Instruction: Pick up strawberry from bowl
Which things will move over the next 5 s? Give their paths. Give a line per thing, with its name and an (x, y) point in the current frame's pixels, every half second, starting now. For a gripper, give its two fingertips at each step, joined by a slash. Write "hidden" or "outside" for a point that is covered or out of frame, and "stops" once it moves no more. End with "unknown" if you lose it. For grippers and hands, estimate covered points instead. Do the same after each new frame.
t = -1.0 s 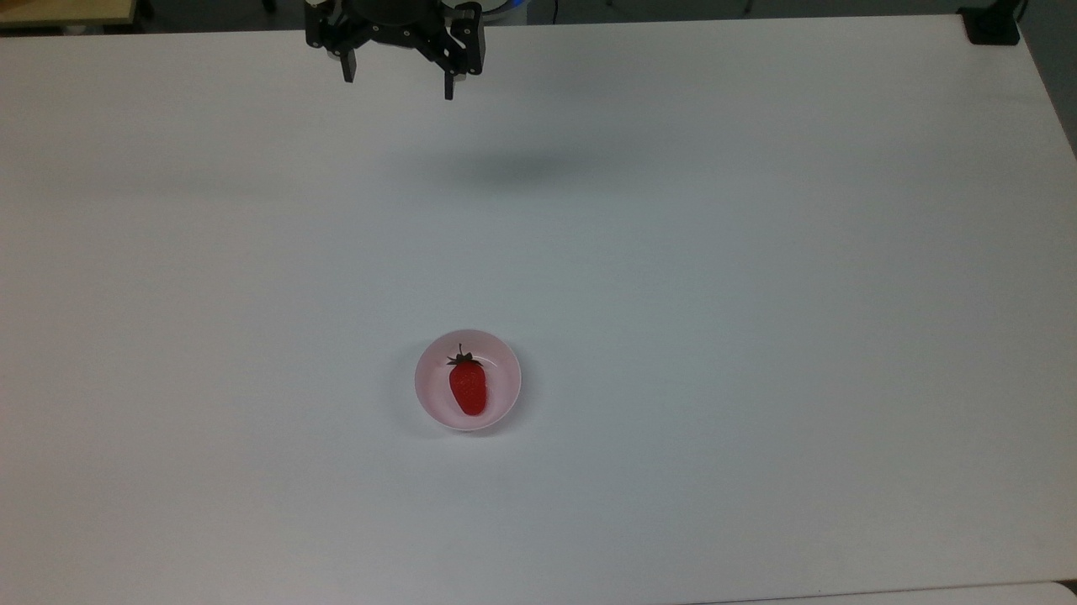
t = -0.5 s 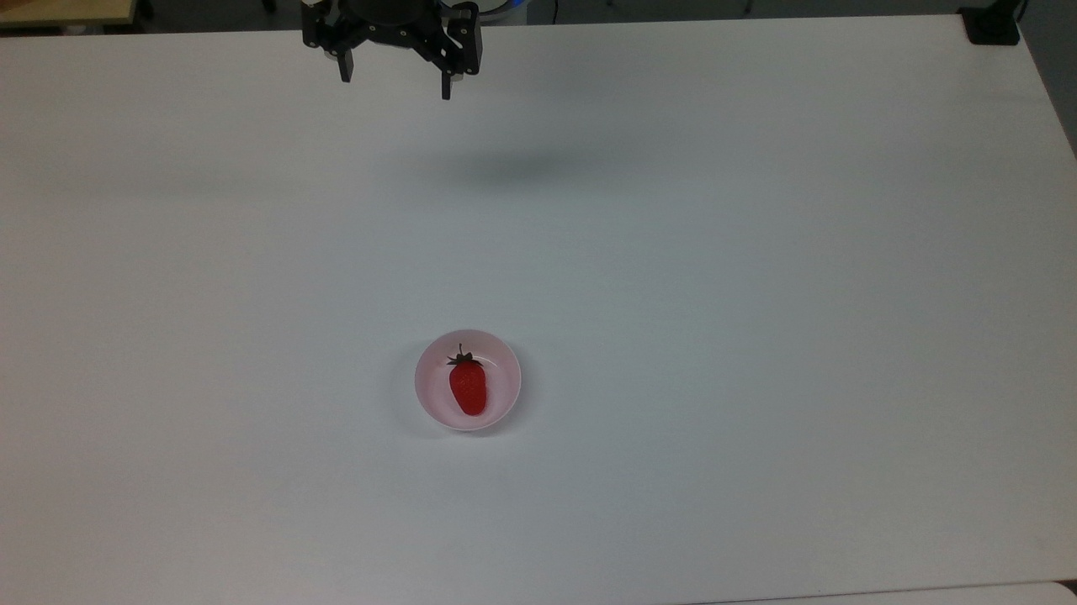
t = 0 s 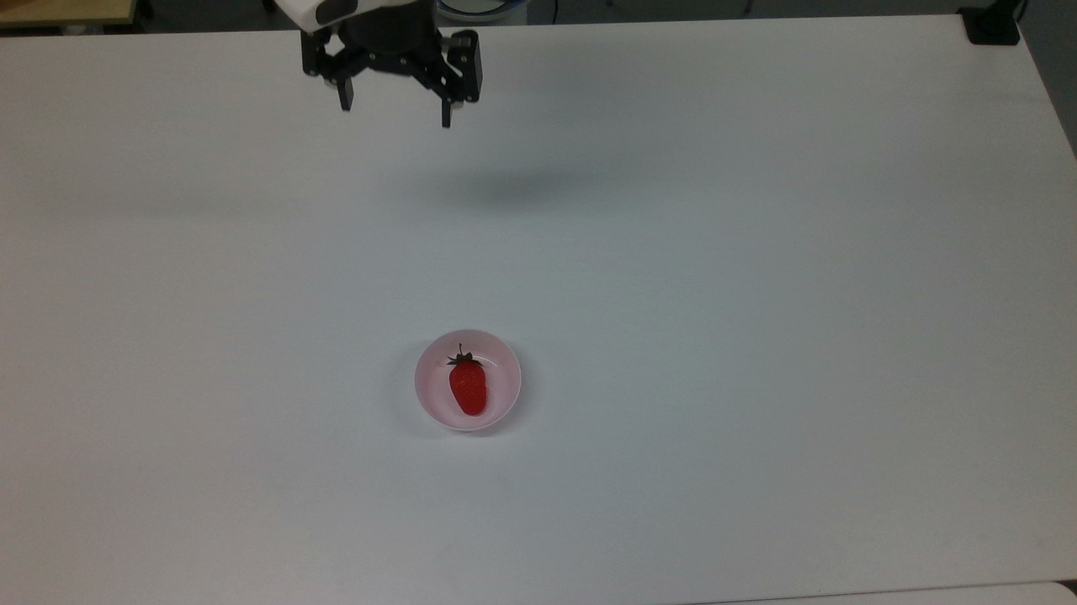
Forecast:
red strawberry: (468, 383) (468, 383) (468, 383) (468, 383) (468, 383) (465, 382) (460, 380) (453, 373) (383, 334) (302, 312) (262, 305)
gripper: (351, 103)/(441, 117) (363, 218)/(450, 229) (396, 312)/(476, 327) (421, 352)/(487, 364) (438, 366)/(503, 376) (432, 372)/(489, 380) (442, 378)/(479, 383) (440, 377)/(476, 382) (379, 327)/(418, 332) (262, 308)/(300, 306) (240, 310)/(289, 306)

